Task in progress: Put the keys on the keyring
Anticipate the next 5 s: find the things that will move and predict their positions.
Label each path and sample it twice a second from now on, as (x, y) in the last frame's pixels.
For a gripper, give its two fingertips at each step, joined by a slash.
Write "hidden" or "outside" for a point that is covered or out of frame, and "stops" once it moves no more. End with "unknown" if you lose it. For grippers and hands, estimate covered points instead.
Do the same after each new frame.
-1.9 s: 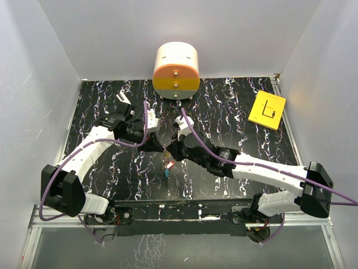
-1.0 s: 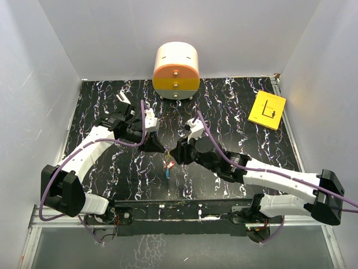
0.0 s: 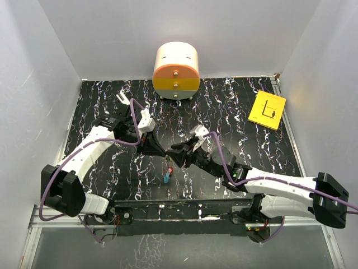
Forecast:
robot's right gripper: (167, 150)/(171, 146) (167, 148)/(171, 144) (167, 149)/(170, 146) (166, 149)/(168, 146) (167, 151)/(170, 148) (167, 152)/(170, 149) (167, 153)/(170, 149) (165, 154)/(168, 150) stops

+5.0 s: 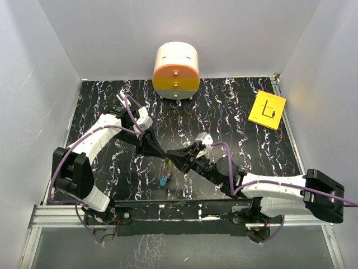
large keyring with blue grip: (164, 172) (164, 172) (163, 171) (167, 168) (173, 168) (178, 148) (177, 146) (185, 155) (188, 157) stops
key with red tag: (169, 176) (169, 176) (169, 177) (170, 177) (172, 180) (177, 161) (183, 161) (180, 159) stops
robot's left gripper: (166, 157)/(166, 157) (166, 157)/(165, 157) (166, 155)/(164, 159) (168, 143)/(165, 149) (160, 111)/(161, 119) (162, 110)/(164, 119) (165, 115)/(166, 124) (172, 134)/(172, 143) (184, 136)/(184, 143) (185, 136)/(186, 142) (185, 142)/(186, 147)
robot's right gripper: (166, 152)/(166, 152) (164, 152)/(165, 152) (164, 151)/(164, 151) (166, 154)/(166, 153) (176, 152)/(176, 152) (184, 137)/(184, 138) (182, 137)/(183, 137) (187, 144)/(187, 144) (190, 145)/(190, 145) (192, 143)/(192, 144) (189, 141)/(189, 141)

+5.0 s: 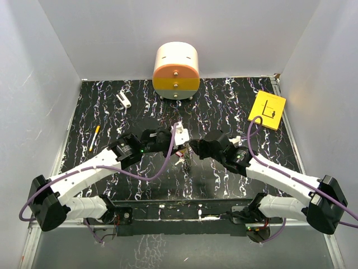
robot's left gripper: (185, 141)/(186, 147) (184, 141)/(185, 147) (181, 142)/(184, 149) (180, 141)/(181, 145) (178, 143)/(178, 144) (177, 143)/(178, 144) (176, 143)/(177, 144) (177, 144)/(177, 145) (177, 141)/(178, 144) (174, 141)/(176, 148) (175, 129)/(177, 136)

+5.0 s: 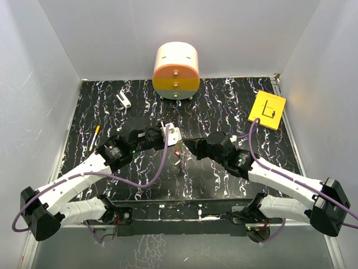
large keyring with blue grip: (182, 157) (182, 158) (181, 159) (181, 159) (180, 159) (180, 159) (182, 159) (181, 159) (179, 162) (177, 165) (179, 169)
robot's left gripper: (174, 129)/(177, 136) (178, 137)/(179, 144) (179, 141)/(180, 148) (181, 140)/(181, 146) (180, 141)/(181, 145) (180, 142)/(180, 143) (180, 142)/(180, 143) (179, 144)/(179, 145) (179, 149)/(179, 149) (180, 152)/(179, 153) (178, 158)/(177, 159)
robot's right gripper: (184, 140)/(184, 141) (184, 141)/(184, 141) (183, 142)/(183, 142) (182, 142)/(182, 143) (182, 142)/(182, 142) (182, 142)/(182, 142) (182, 141)/(182, 142) (184, 137)/(184, 143) (212, 135)/(210, 147) (215, 137)/(221, 135) (195, 155)/(196, 152)

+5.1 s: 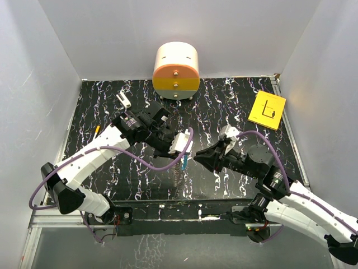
large keyring with blue grip: (180, 170) (180, 170) (182, 171) (183, 171) (184, 171) (183, 171) (181, 172) (183, 170) (186, 167) (189, 164) (190, 163)
robot's left gripper: (178, 159)/(178, 160) (181, 160)/(181, 161) (184, 160)/(184, 160) (185, 159)/(185, 160) (186, 159)/(186, 160) (186, 159)/(186, 160) (186, 159)/(186, 160) (191, 153)/(190, 156) (192, 141)/(192, 147) (192, 146)/(191, 153) (194, 149)/(193, 155)
robot's right gripper: (194, 157)/(195, 154) (188, 161)/(189, 159) (186, 162)/(187, 159) (186, 162)/(187, 159) (186, 161)/(187, 158) (185, 160)/(186, 158) (185, 160)/(185, 159) (189, 158)/(189, 158) (194, 158)/(194, 158) (197, 154)/(197, 153) (198, 150)/(198, 150)

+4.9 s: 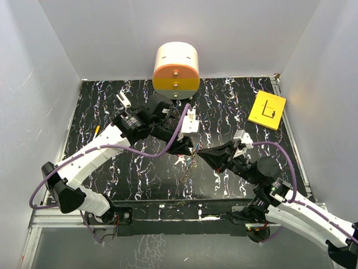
large keyring with blue grip: (190, 163) (190, 163) (190, 165) (191, 165) (196, 162) (205, 151) (209, 147) (214, 145) (214, 146) (209, 147) (209, 147)
robot's left gripper: (193, 148)/(192, 155) (196, 149)/(195, 154) (195, 149)/(195, 150) (195, 146)/(195, 147) (197, 146)/(197, 147) (201, 138)/(201, 139) (204, 135)/(204, 136) (206, 133)/(206, 134) (207, 134)/(207, 135) (207, 133)/(207, 134) (207, 131)/(208, 132)
robot's right gripper: (198, 151)/(198, 151) (197, 150)/(197, 149) (197, 149)/(198, 149) (198, 145)/(198, 145) (201, 143)/(201, 143) (203, 134)/(203, 134) (206, 130)/(206, 130) (207, 126)/(207, 126) (210, 126)/(210, 126) (213, 127)/(213, 126) (213, 124)/(213, 124)

